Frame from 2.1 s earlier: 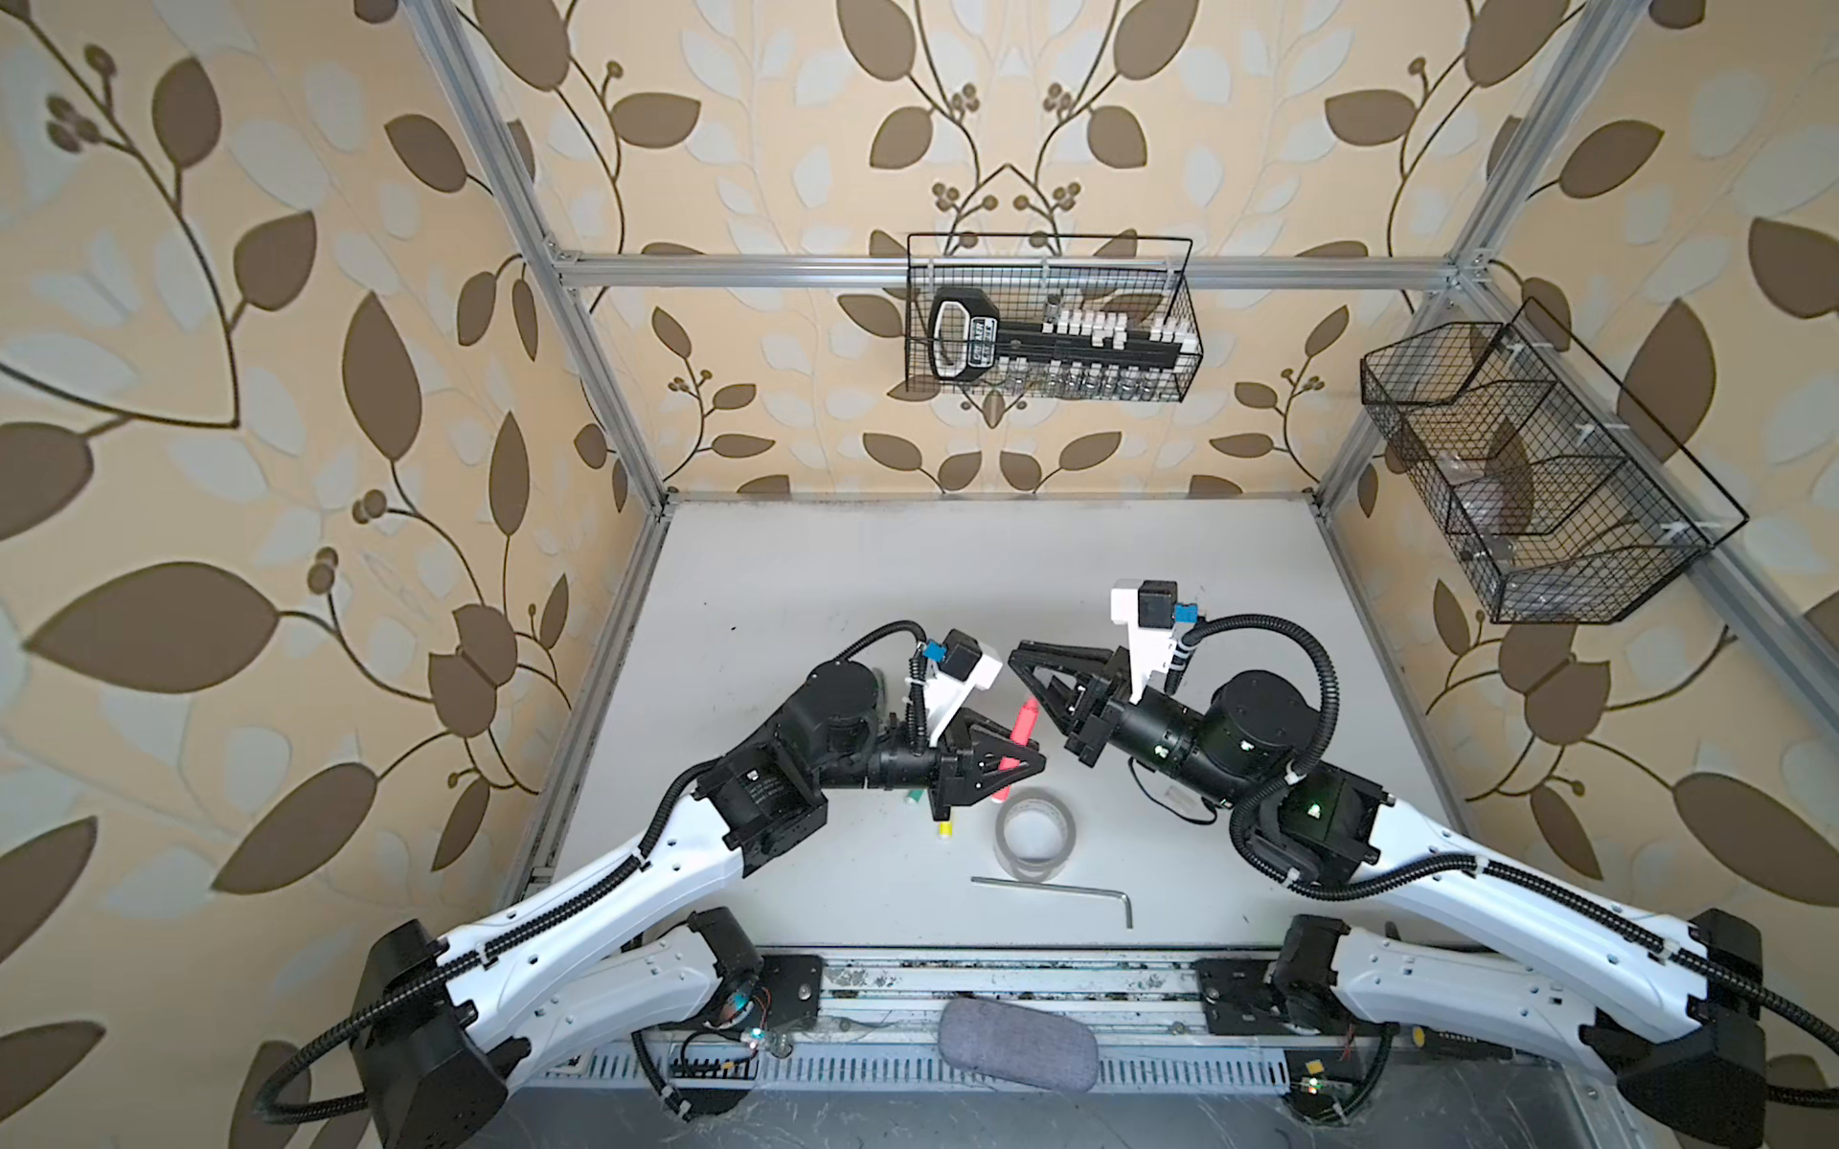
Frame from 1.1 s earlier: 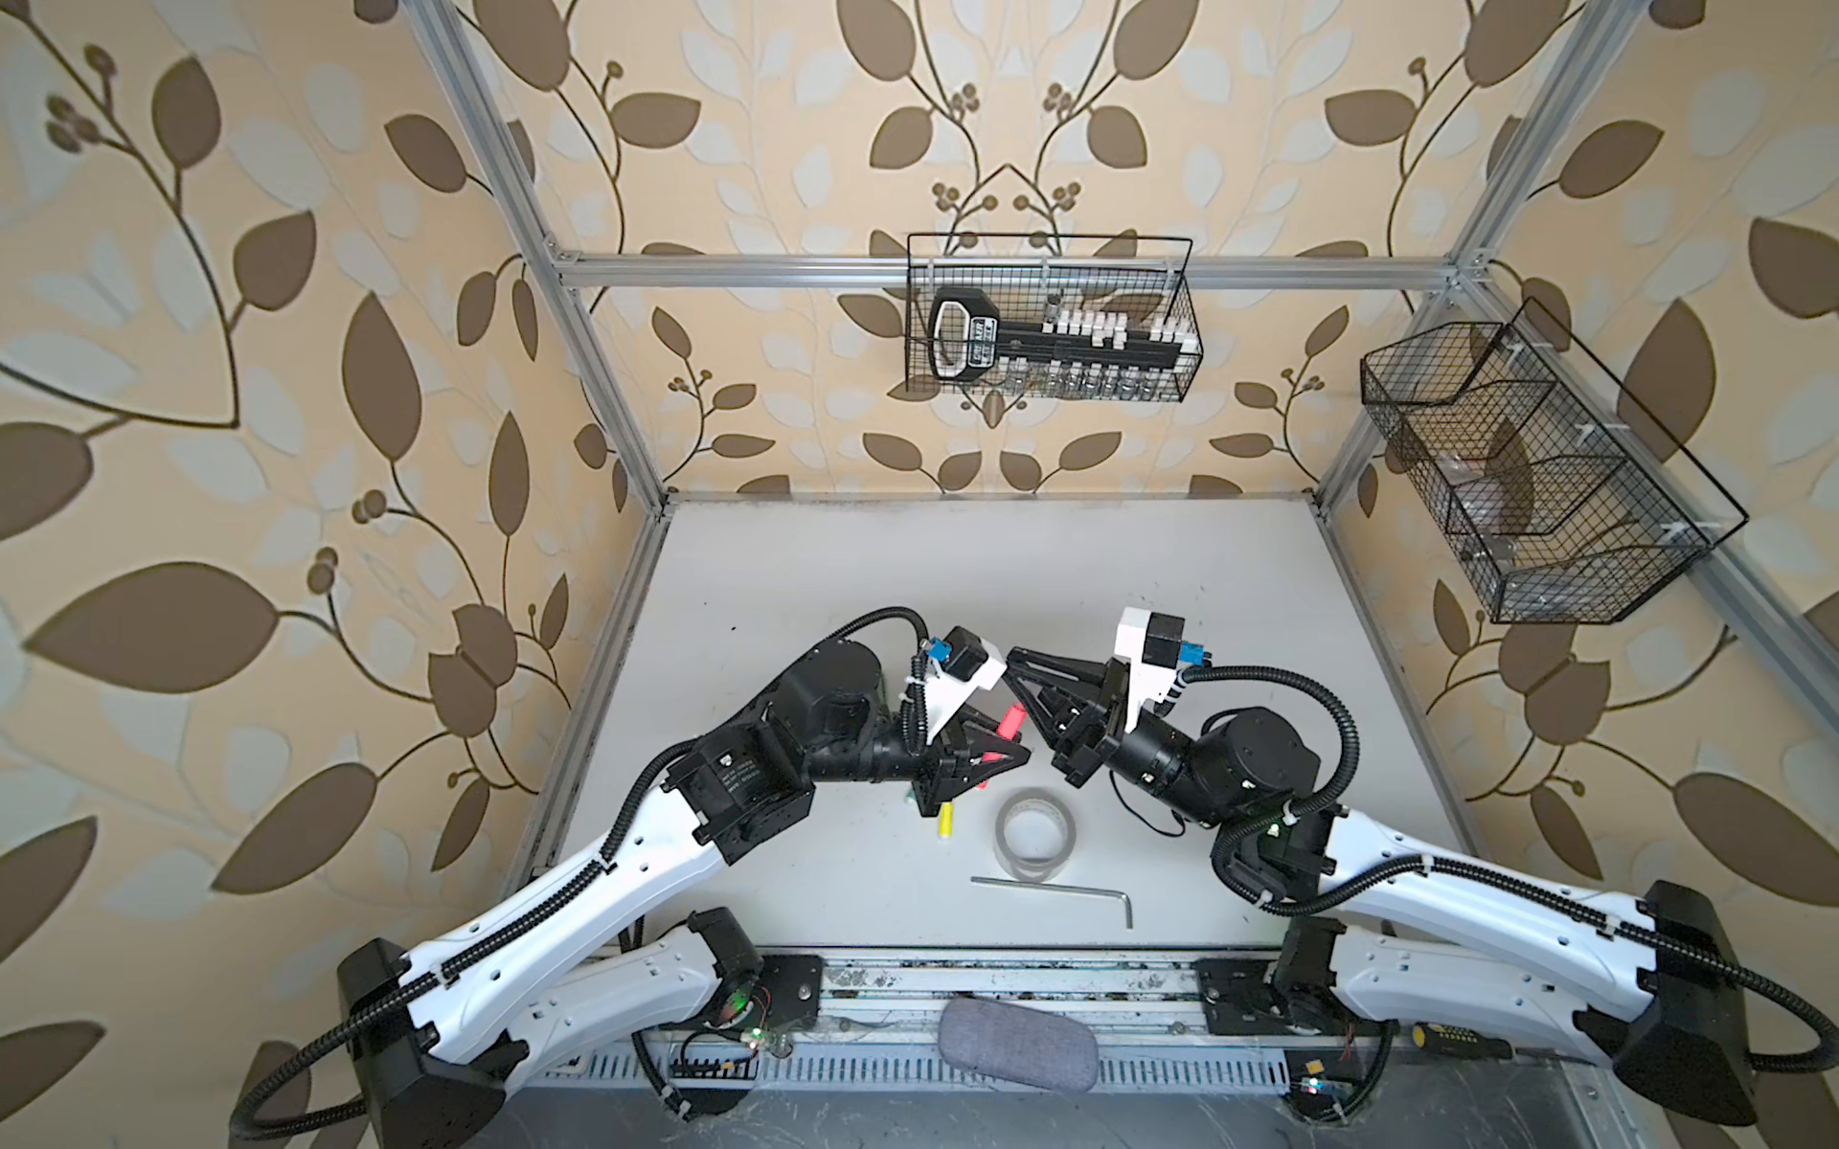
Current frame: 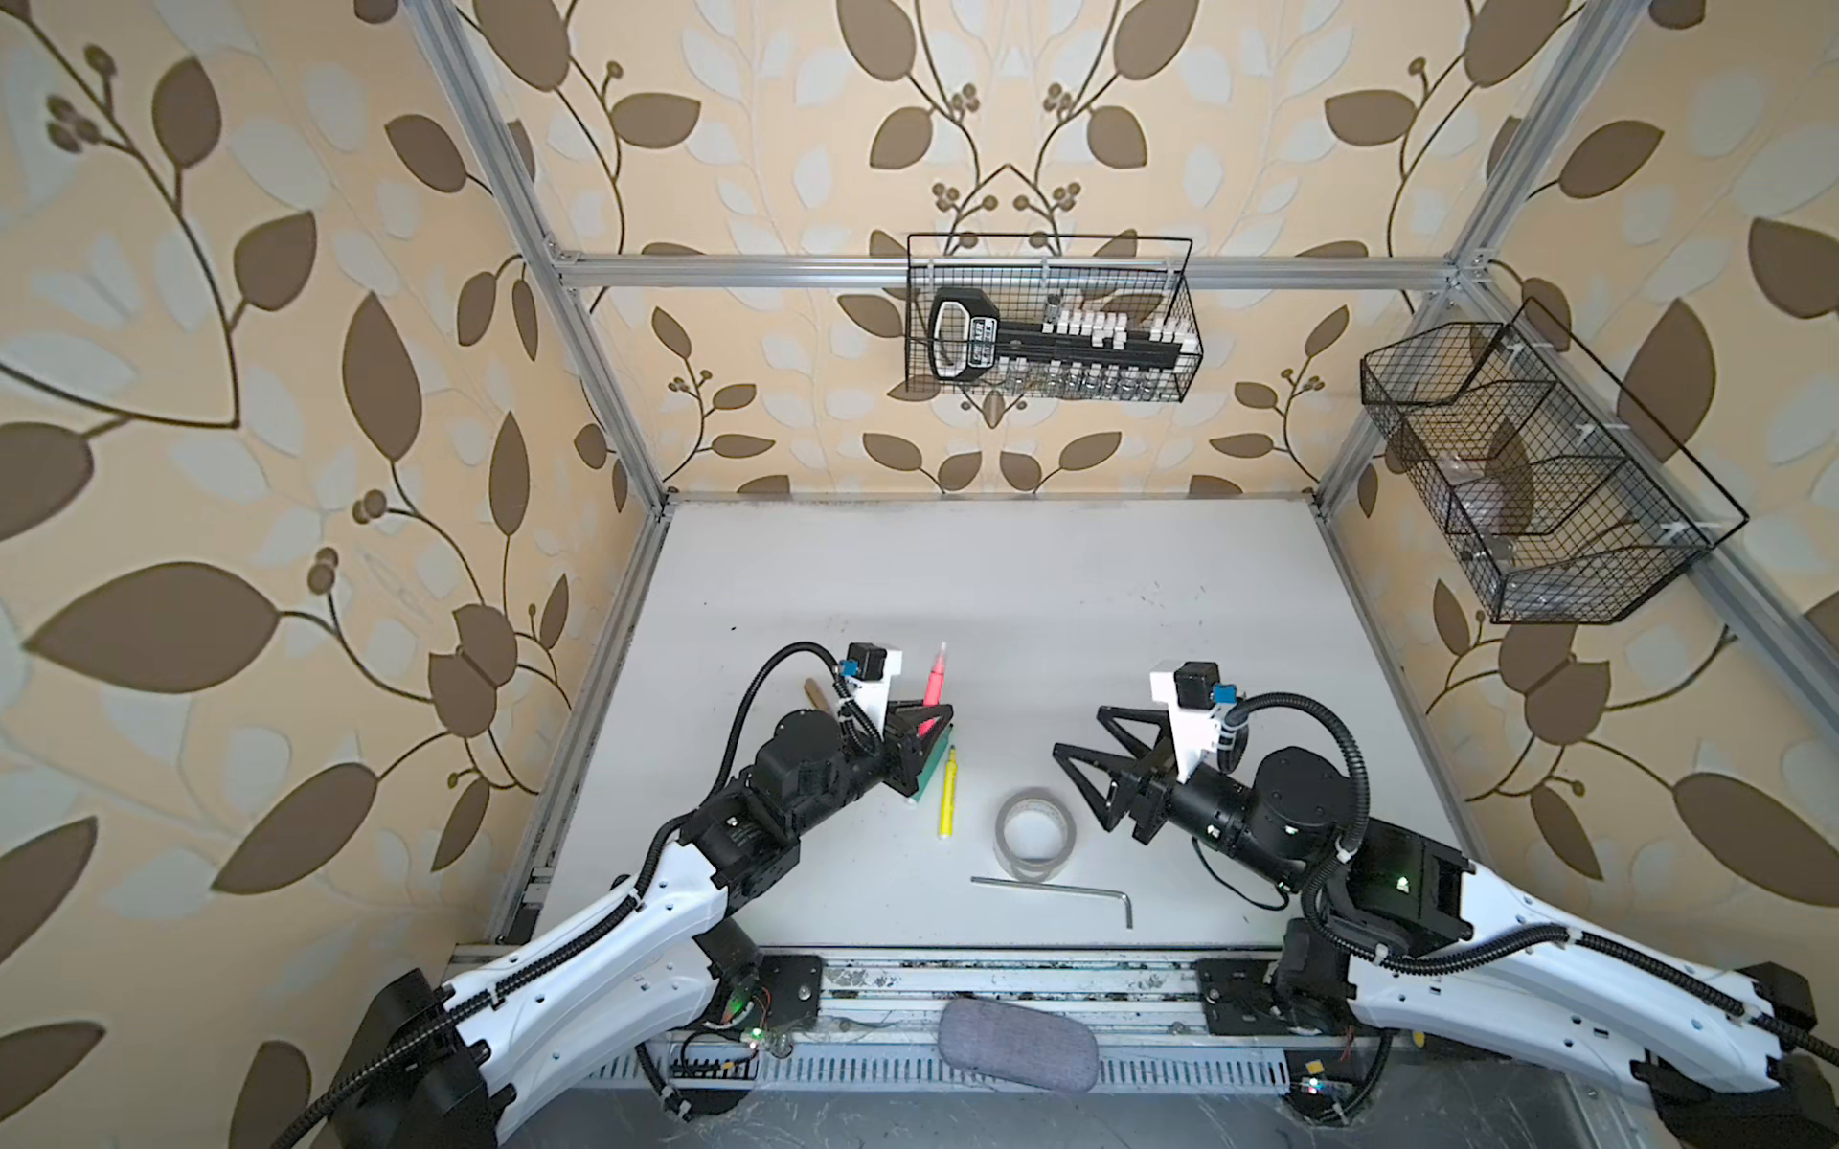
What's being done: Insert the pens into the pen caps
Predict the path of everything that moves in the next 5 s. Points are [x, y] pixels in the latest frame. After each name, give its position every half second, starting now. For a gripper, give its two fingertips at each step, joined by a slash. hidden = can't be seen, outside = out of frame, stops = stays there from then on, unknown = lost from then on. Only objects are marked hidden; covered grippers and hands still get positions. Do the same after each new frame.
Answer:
pink highlighter pen: [931, 698] [911, 707] hidden hidden hidden [908, 730] stops
yellow highlighter pen: [948, 790] [948, 790] [948, 790] [948, 790] hidden hidden hidden [948, 790] [948, 790] hidden [998, 694]
clear pen cap: [940, 658] [917, 675] hidden hidden hidden [908, 692] stops
left gripper: [951, 707]/[951, 718] [928, 718]/[919, 730] [926, 723]/[908, 730] [929, 727]/[901, 730] [945, 747]/[914, 749] [965, 780]/[934, 780] [977, 807]/[942, 807] [989, 819]/[956, 819] [991, 818]/[967, 818] [984, 773]/[971, 778] [1004, 713]/[998, 725]
right gripper: [1098, 712]/[1052, 750] [1175, 704]/[1175, 750] [1194, 692]/[1188, 733] [1190, 689]/[1184, 727] [1184, 692]/[1180, 730] [1180, 693]/[1177, 731] [1178, 695]/[1175, 732] [1178, 695]/[1175, 732] [1174, 694]/[1173, 732] [1130, 692]/[1134, 723] [1054, 689]/[1058, 706]

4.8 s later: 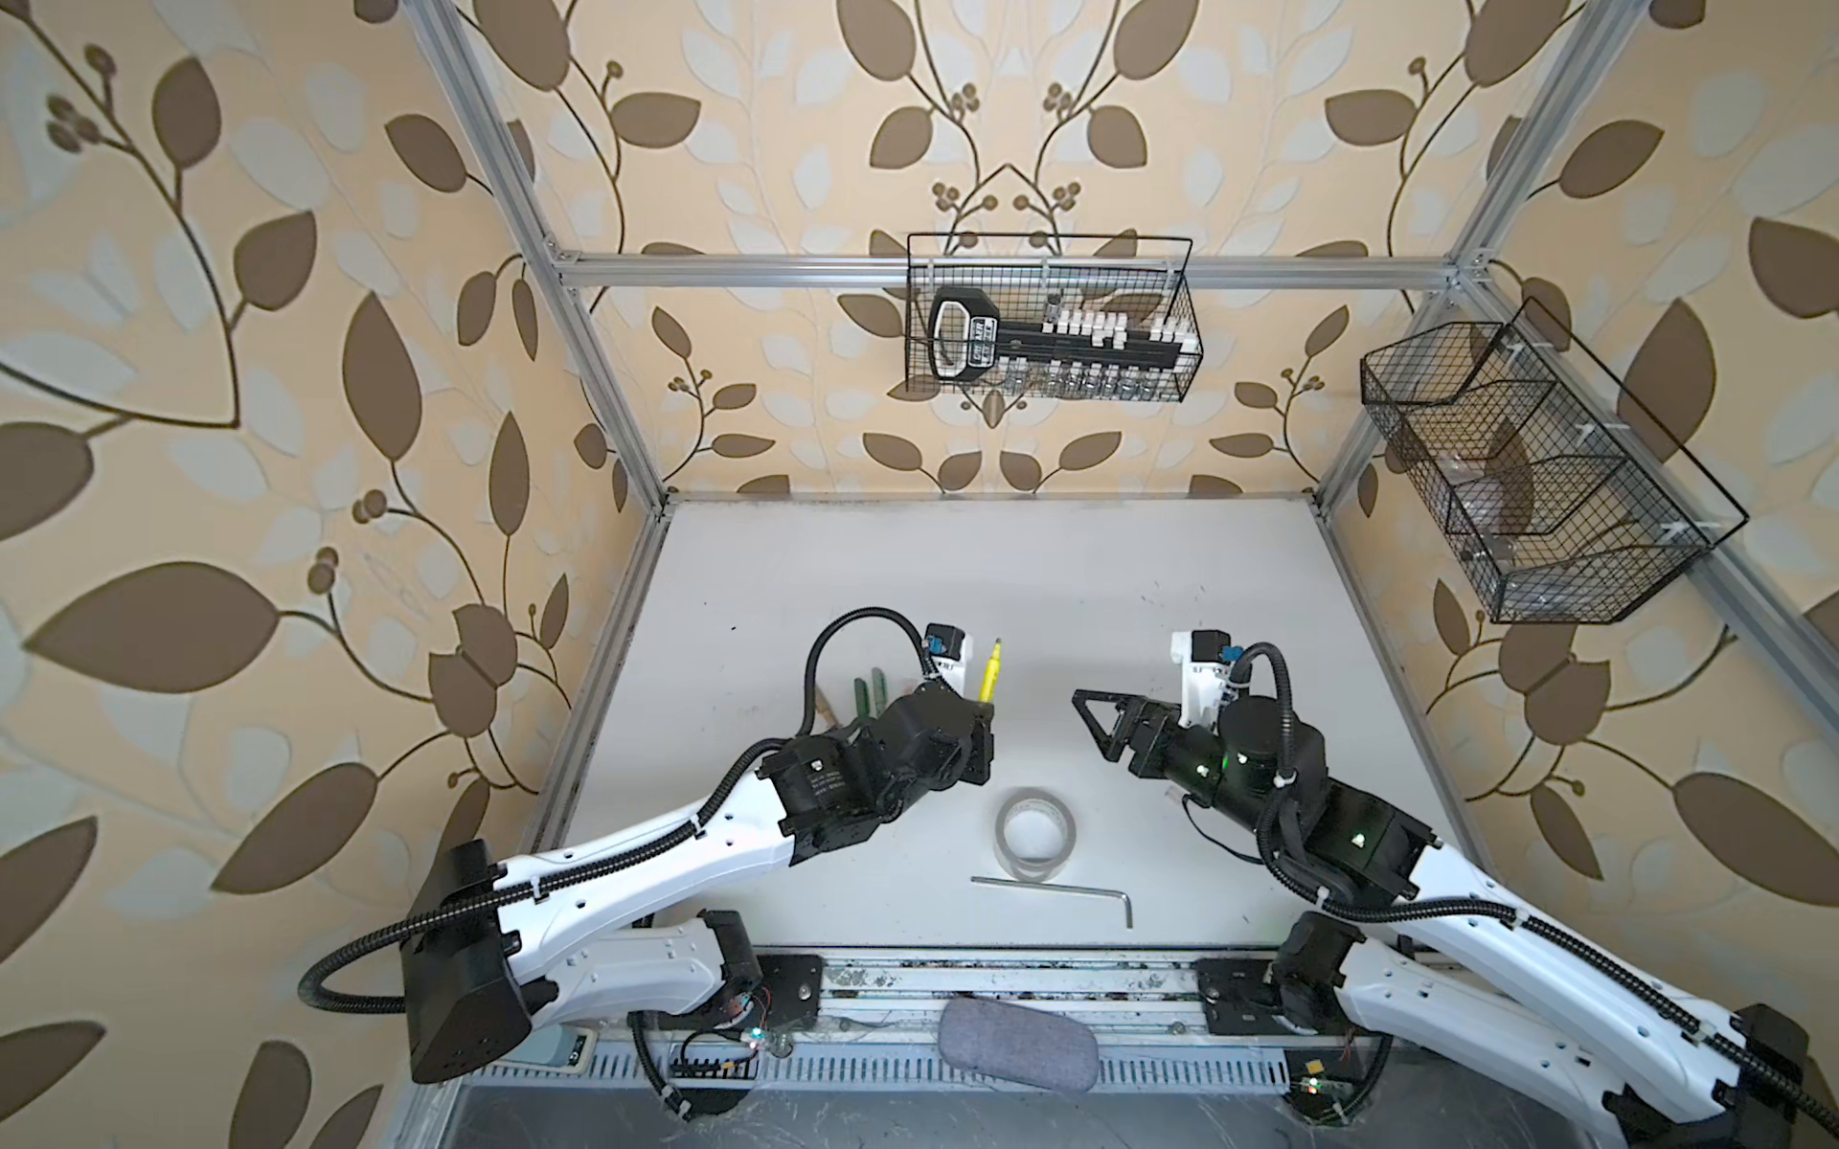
yellow highlighter pen: [986, 692] [1017, 697] [1022, 701] [1021, 704] [1020, 706] [1018, 705] [1006, 696] [973, 683] stops
left gripper: [994, 710]/[988, 721] [1018, 719]/[1012, 731] [1027, 725]/[1021, 737] [1031, 731]/[1025, 742] [1033, 735]/[1028, 746] [1029, 732]/[1023, 743] [1019, 721]/[1013, 733] [994, 701]/[988, 715] stops
right gripper: [1075, 692]/[1080, 710] [1022, 685]/[1025, 700] [1012, 685]/[1013, 699] [1013, 686]/[1012, 700] [1013, 687]/[1010, 701] [1009, 687]/[1006, 699] [1033, 695]/[1034, 712] [1155, 751]/[1158, 785] [1156, 779]/[1156, 810] [1138, 781]/[1141, 810] [1110, 777]/[1113, 808]

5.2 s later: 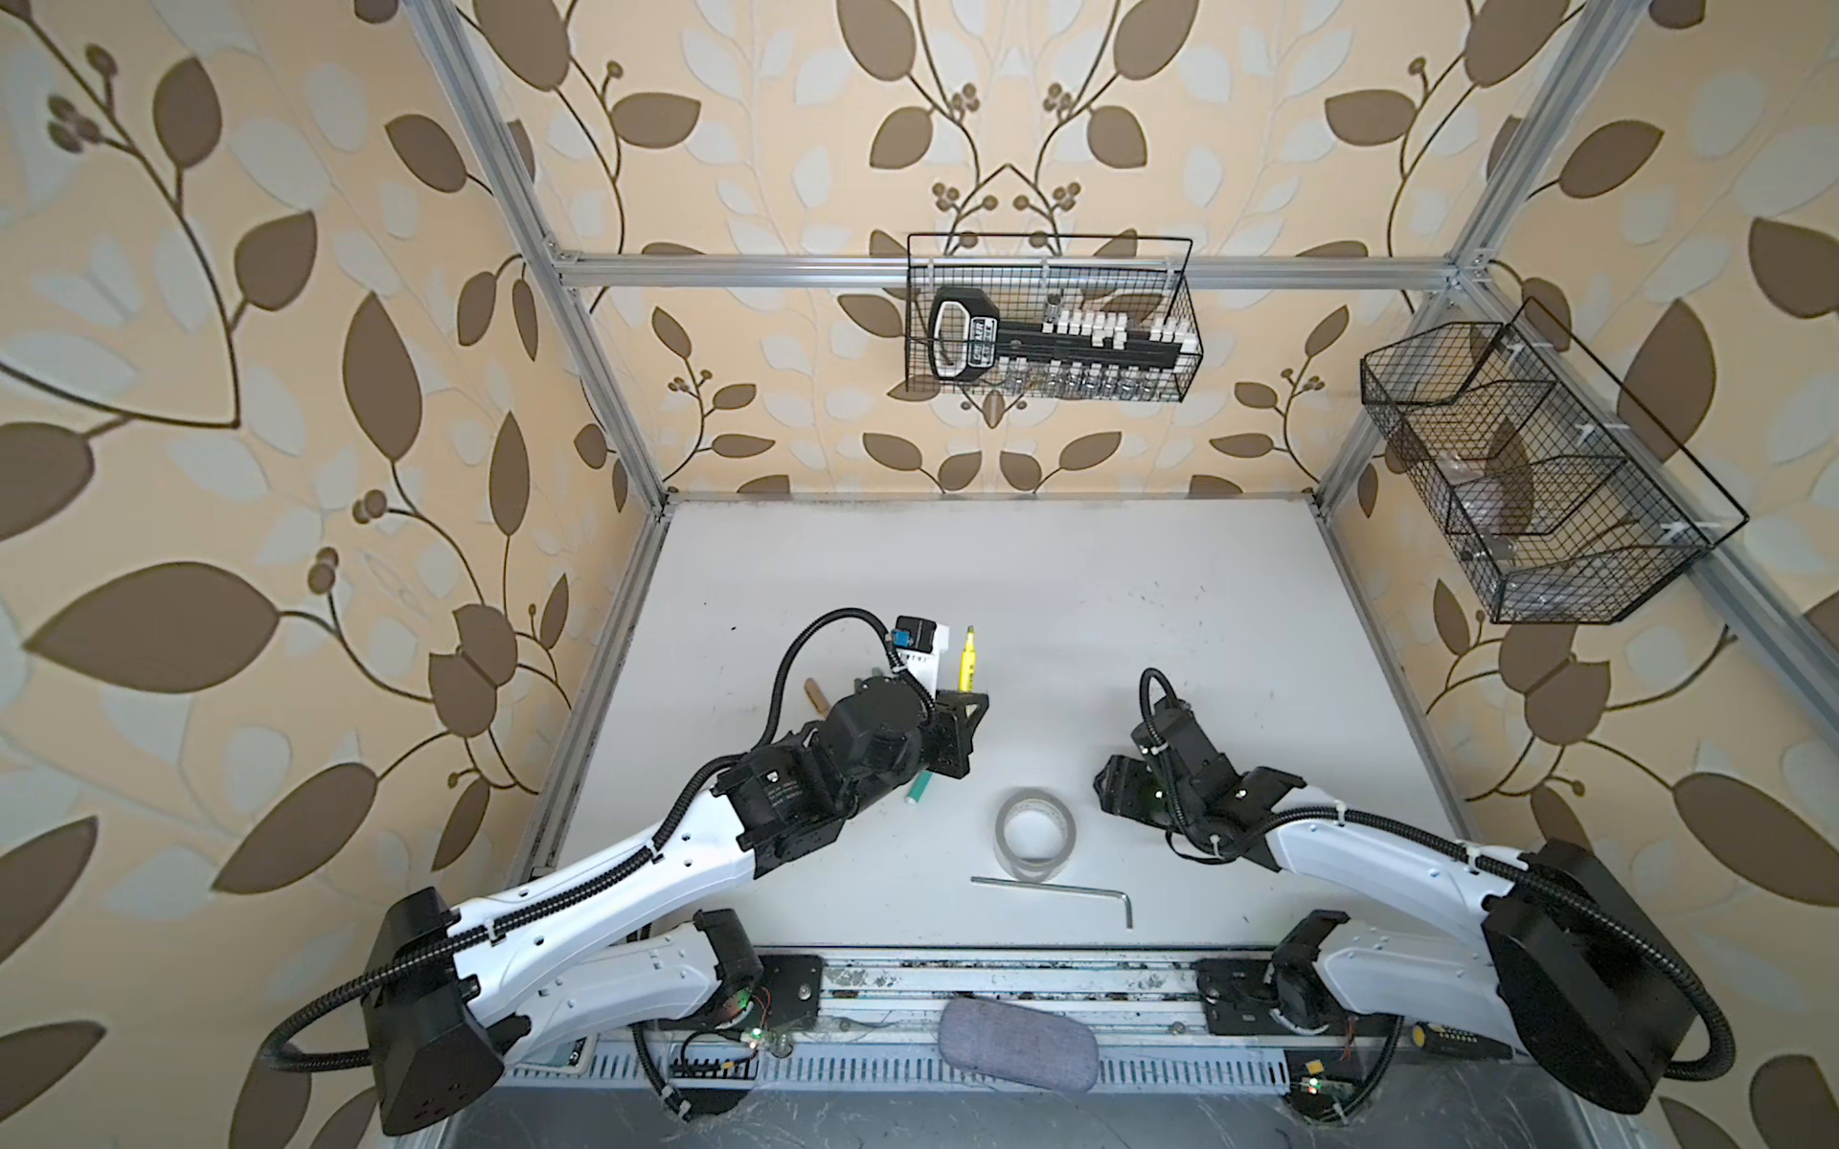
right gripper: [1098, 776]/[1100, 807] [1092, 761]/[1095, 793] [1063, 747]/[1069, 776] [1078, 737]/[1080, 771] [1104, 764]/[1107, 804] [1124, 777]/[1125, 817] [1126, 764]/[1126, 800] [1111, 758]/[1111, 791] [1095, 761]/[1097, 790] [1092, 766]/[1095, 789] [1095, 737]/[1098, 753]

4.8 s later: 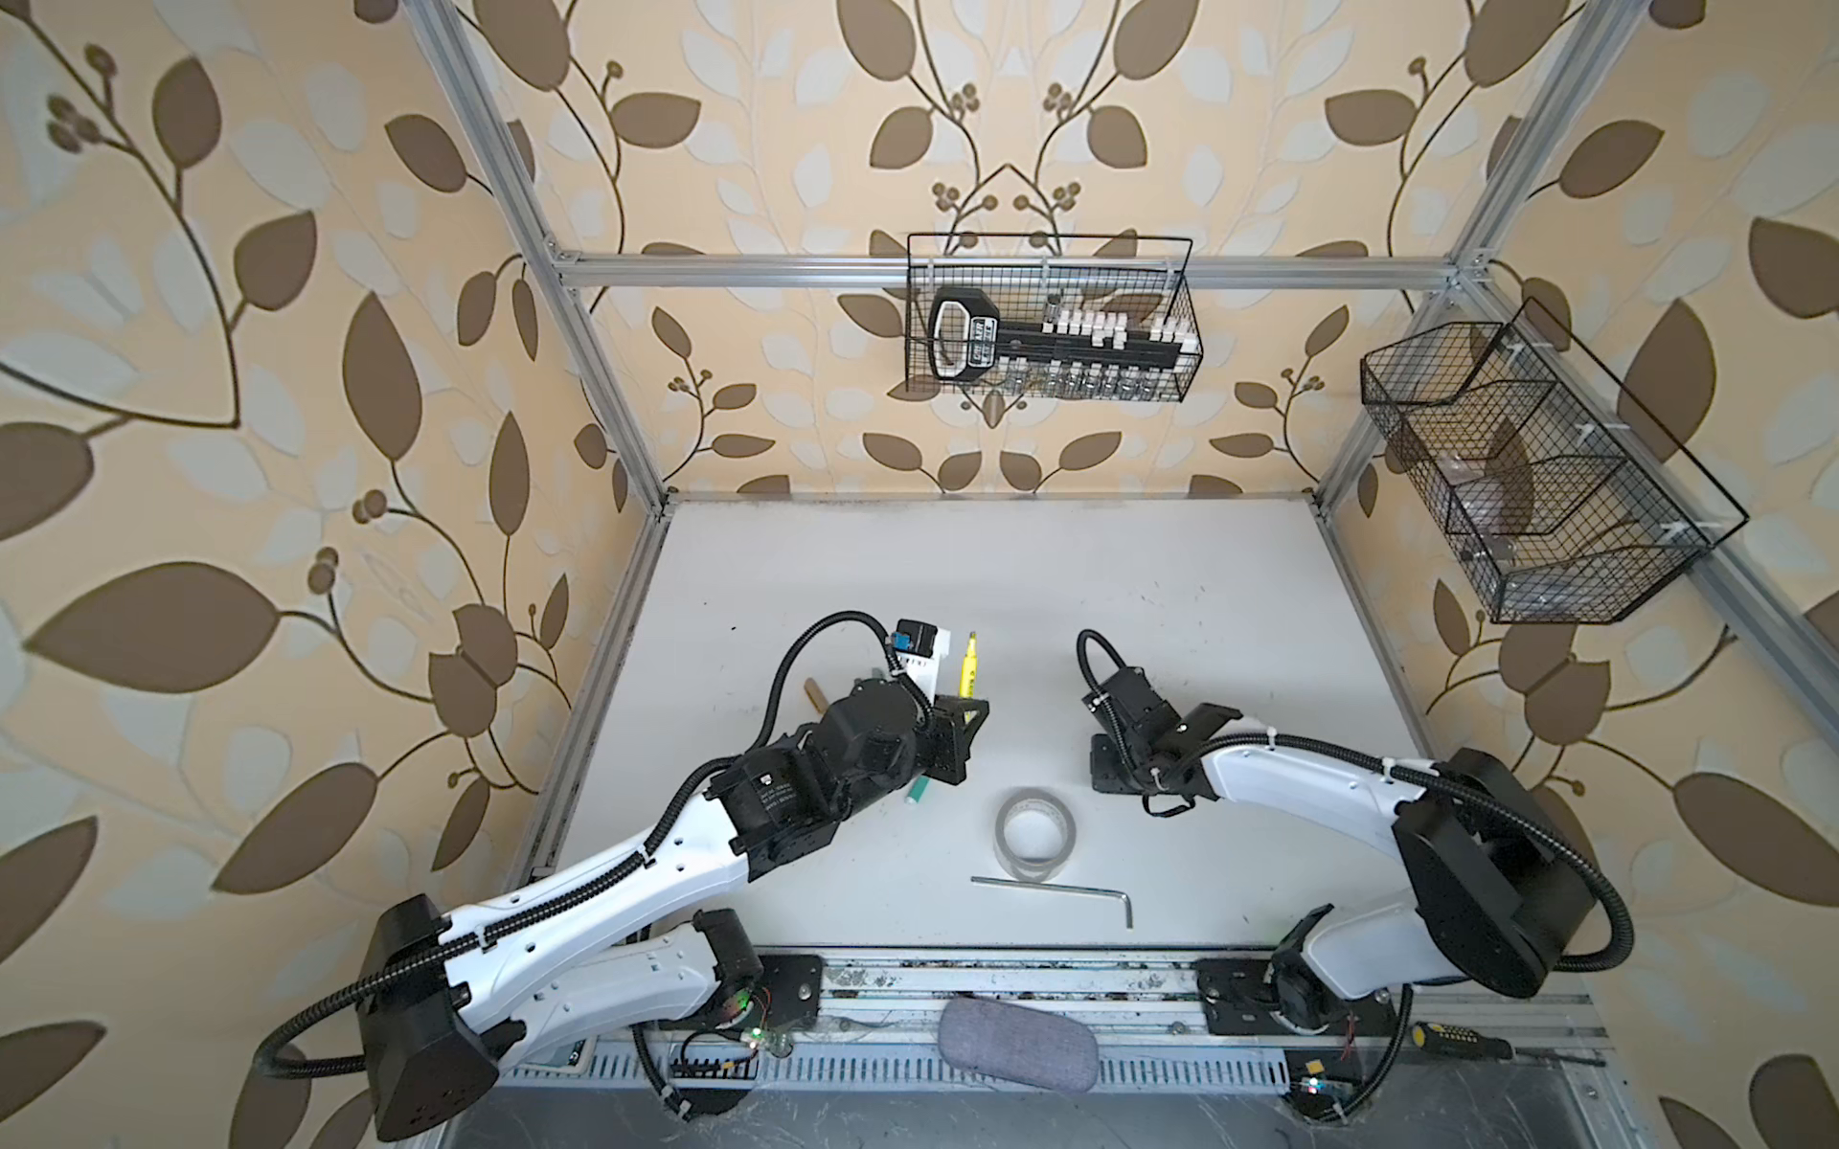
yellow highlighter pen: [965, 681] [1029, 712] [1055, 726] [1057, 729] [1052, 721] [1052, 721] [1052, 721] [1046, 730] stops
clear pen cap: hidden [1106, 672] [1094, 665] [1073, 654] [1063, 661] [1063, 661] [1063, 661] [1054, 678] stops
left gripper: [988, 701]/[983, 715] [1050, 734]/[1046, 748] [1078, 748]/[1074, 762] [1082, 749]/[1077, 764] [1075, 741]/[1072, 755] [1075, 741]/[1072, 755] [1075, 744]/[1072, 755] [1069, 750]/[1066, 761] stops
right gripper: [1092, 770]/[1095, 787] [1100, 688]/[1103, 703] [1091, 647]/[1092, 661] [1070, 635]/[1068, 646] [1060, 641]/[1057, 652] [1060, 641]/[1057, 652] [1057, 641]/[1054, 652] [1052, 658]/[1049, 666] [1046, 679]/[1042, 691] [1039, 704]/[1033, 716] [1057, 670]/[1051, 682]

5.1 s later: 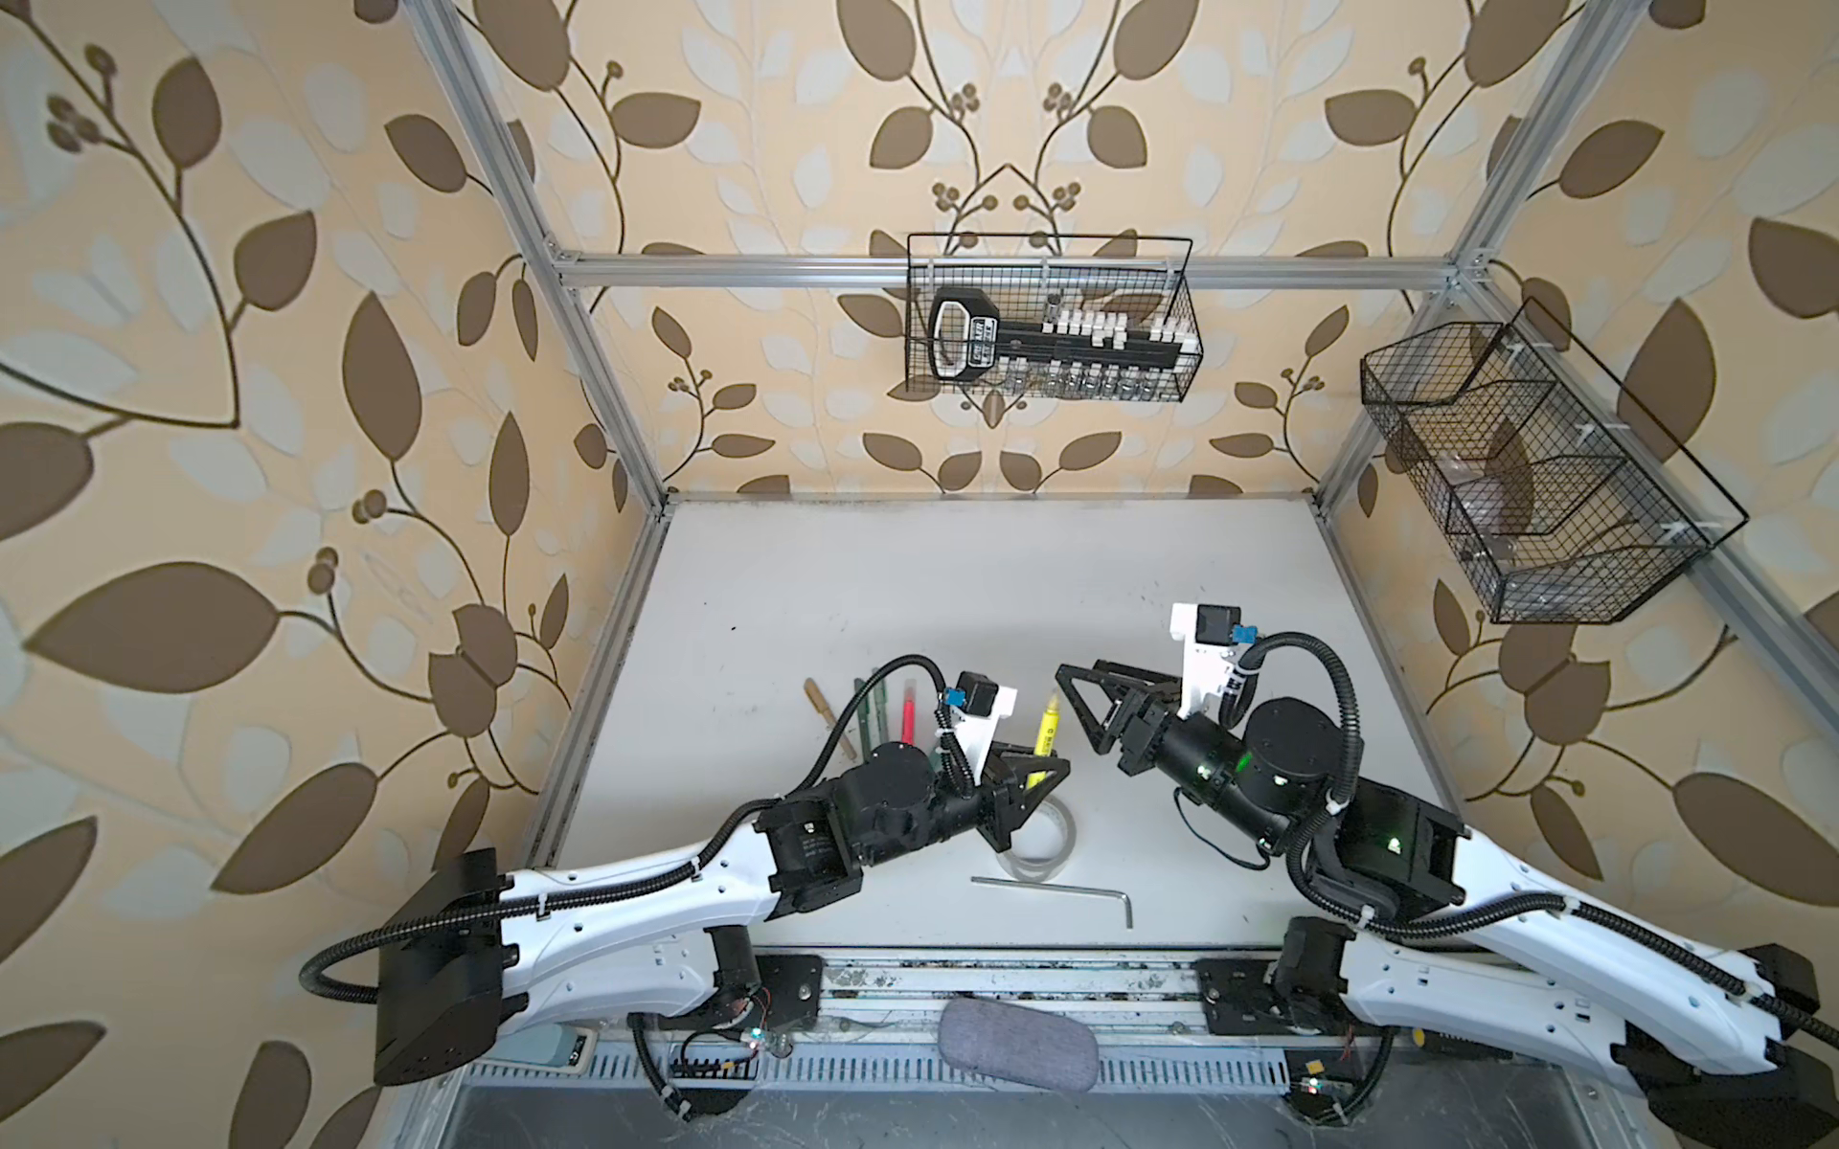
yellow highlighter pen: [1043, 741] [1048, 744] [1049, 742] [1046, 732] [1022, 692] [983, 647] [948, 744] [963, 747] hidden [977, 764] [977, 764]
clear pen cap: [1054, 692] [1060, 695] [1065, 693] [1061, 691] [1033, 659] [988, 615] [951, 707] [965, 711] [969, 710] [983, 724] [983, 724]
left gripper: [1069, 761]/[1066, 773] [1074, 764]/[1071, 778] [1075, 762]/[1072, 776] [1070, 755]/[1067, 768] [1046, 715]/[1043, 726] [1007, 665]/[1005, 676] [964, 764]/[960, 777] [976, 763]/[960, 769] [984, 755]/[960, 759] [976, 755]/[944, 755] [955, 769]/[927, 766]
right gripper: [1060, 664]/[1054, 675] [1044, 658]/[1041, 670] [1052, 653]/[1045, 667] [1054, 643]/[1046, 661] [1048, 657]/[1034, 681] [1057, 677]/[1037, 707] [1183, 640]/[1189, 663] [1199, 675]/[1204, 712] stops

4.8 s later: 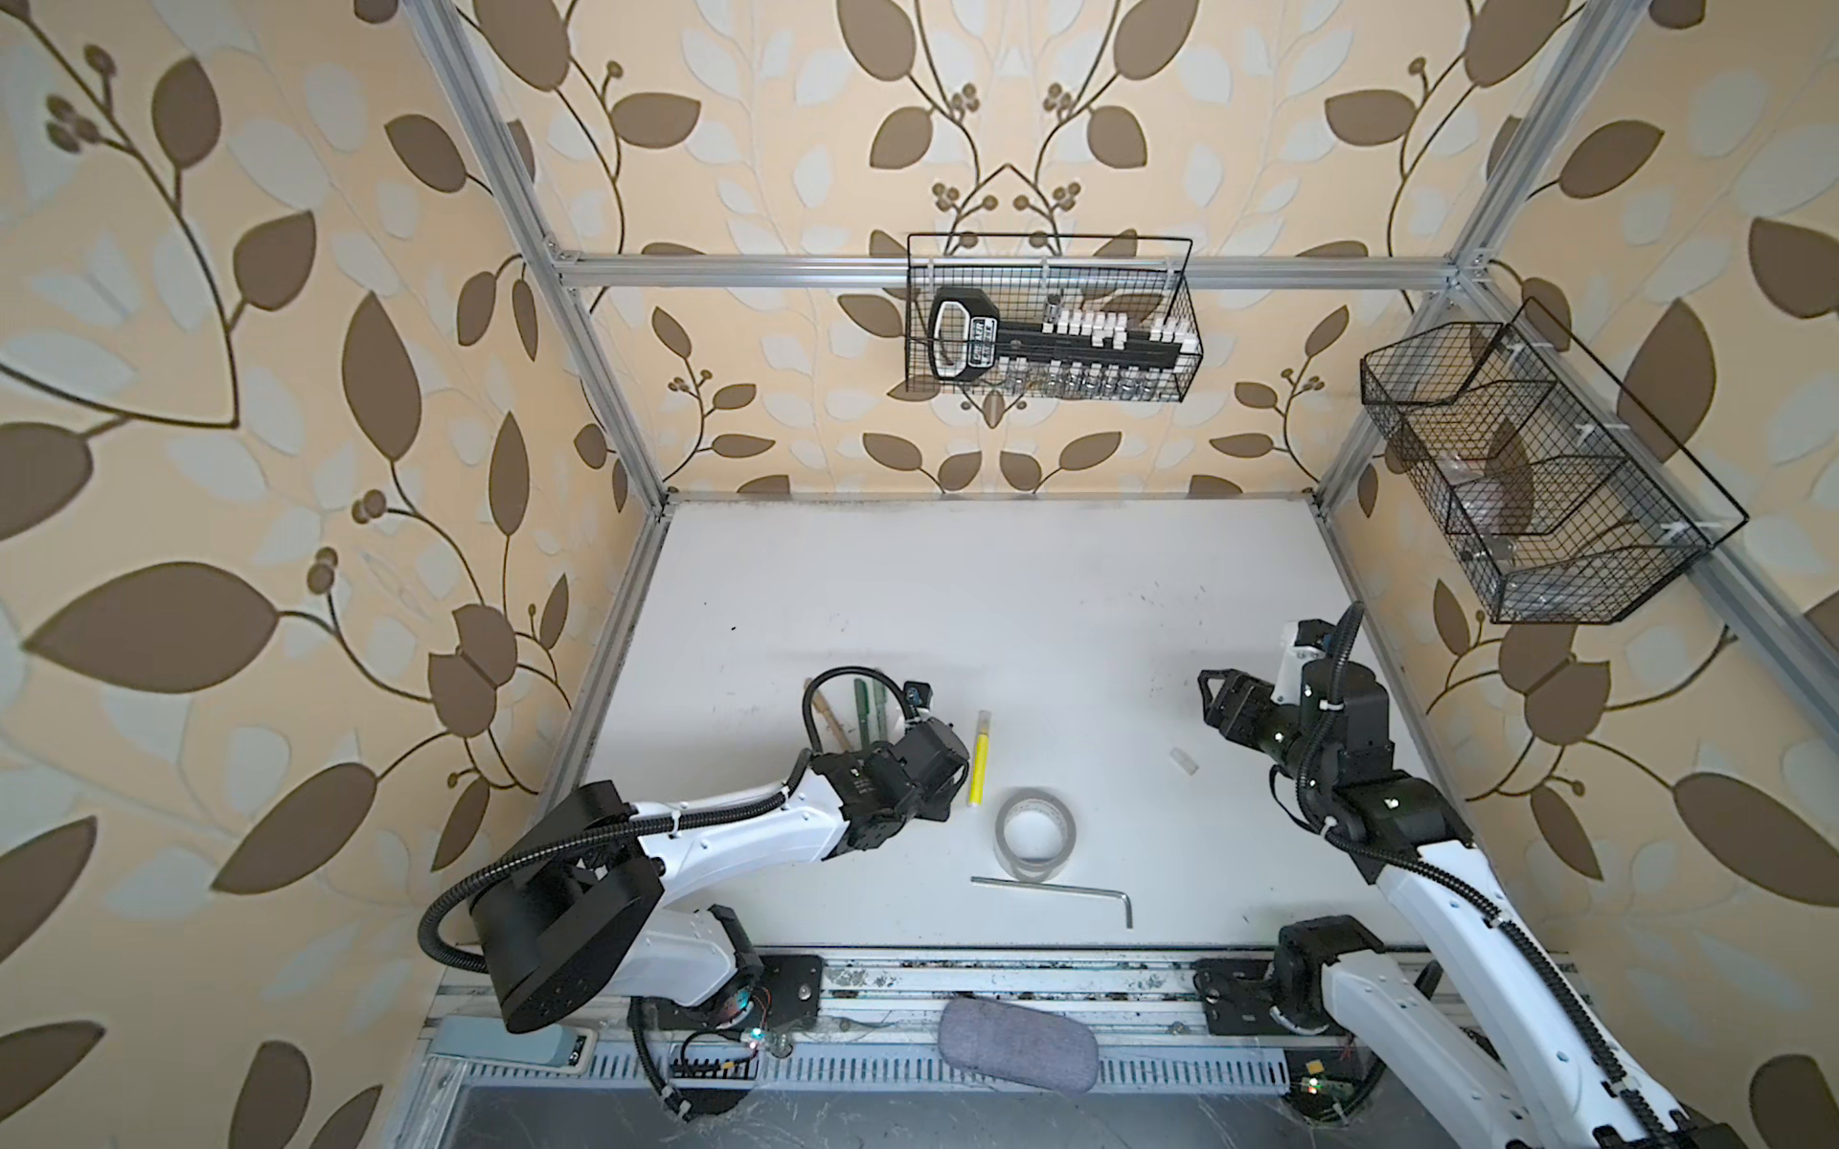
teal highlighter pen: hidden hidden [942, 735] [972, 746] [996, 758] [1000, 763] [1000, 760] [1000, 757] [976, 715] [969, 692] [971, 689]
left gripper: [957, 770]/[925, 767] [951, 768]/[929, 765] [950, 758]/[934, 761] [977, 765]/[968, 774] [1003, 778]/[997, 790] [1011, 784]/[1006, 795] [1011, 780]/[1006, 793] [1011, 777]/[1006, 791] [989, 733]/[984, 746] [984, 710]/[978, 723] [986, 707]/[980, 721]
right gripper: [1201, 672]/[1207, 712] [1199, 672]/[1205, 712] [1147, 688]/[1150, 714] [1043, 714]/[1042, 727] [996, 724]/[993, 735] [995, 723]/[992, 735] [998, 721]/[995, 733] [1001, 719]/[999, 730] [1110, 703]/[1109, 730] [1166, 719]/[1163, 750] [1161, 735]/[1158, 764]

